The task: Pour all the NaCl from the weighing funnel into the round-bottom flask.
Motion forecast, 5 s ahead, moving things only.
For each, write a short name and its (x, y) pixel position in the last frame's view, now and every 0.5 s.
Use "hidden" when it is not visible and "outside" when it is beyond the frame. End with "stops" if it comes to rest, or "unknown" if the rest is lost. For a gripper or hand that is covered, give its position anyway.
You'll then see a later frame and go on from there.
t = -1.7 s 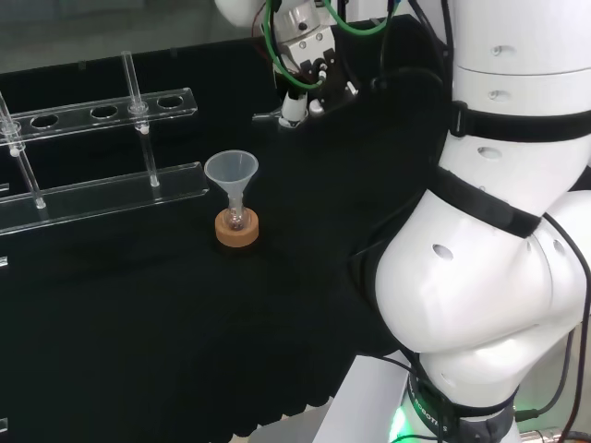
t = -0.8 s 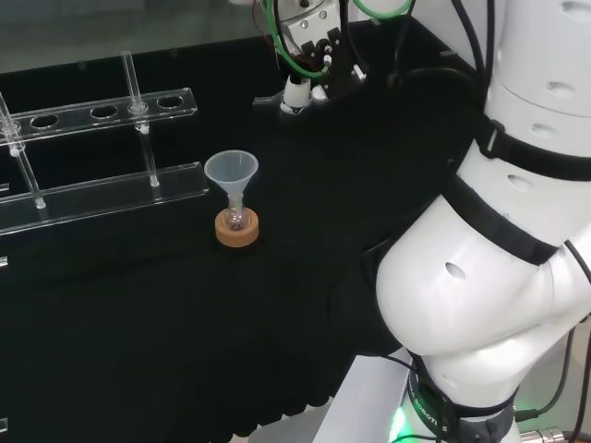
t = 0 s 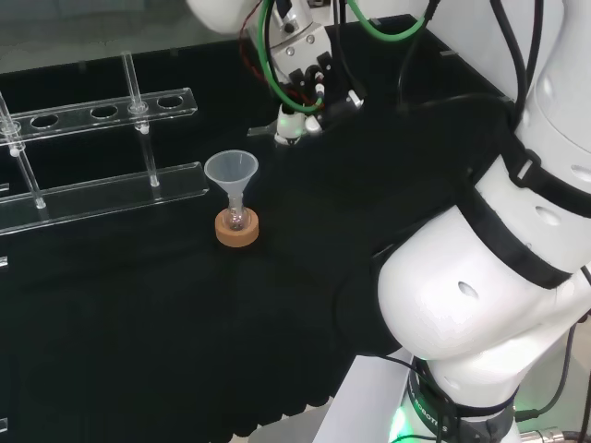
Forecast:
glass weighing funnel: (281, 130) (277, 139) (273, 147) (267, 146) (266, 146) (267, 147) (267, 147) (267, 147) (264, 147) (259, 148) (256, 151)
robot's hand: (297, 143) (292, 155) (290, 158) (285, 154) (285, 156) (285, 157) (283, 156) (285, 154) (285, 152) (278, 151) (277, 153)

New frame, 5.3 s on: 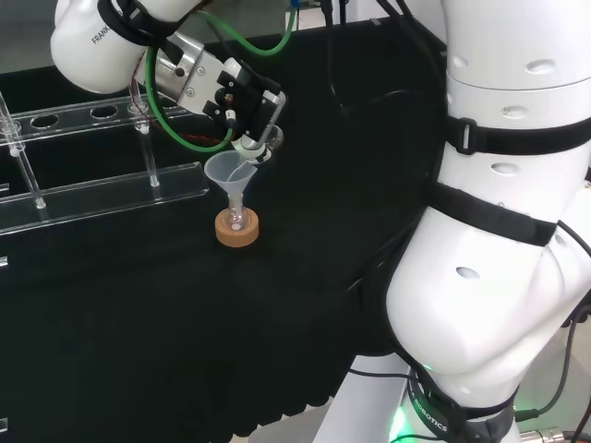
glass weighing funnel: (256, 152) (254, 152) (252, 152) (250, 151) (249, 151) (247, 150) (245, 150) (244, 150) (245, 146) (245, 142) (251, 129)
robot's hand: (277, 151) (274, 149) (273, 148) (271, 146) (269, 144) (267, 141) (264, 139) (262, 141) (261, 137) (263, 138) (267, 135)

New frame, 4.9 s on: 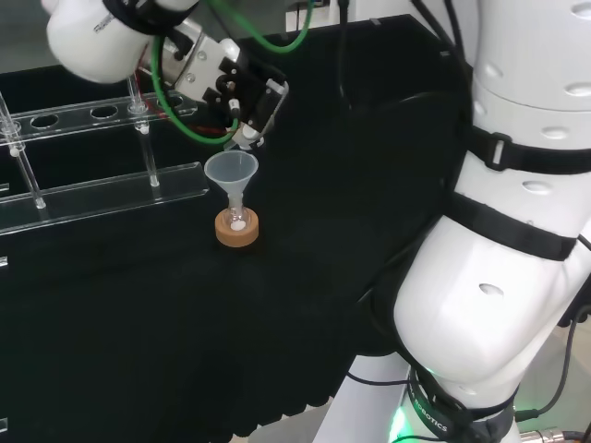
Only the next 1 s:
glass weighing funnel: (248, 134) (263, 108) (313, 104)
robot's hand: (267, 136) (278, 119) (327, 113)

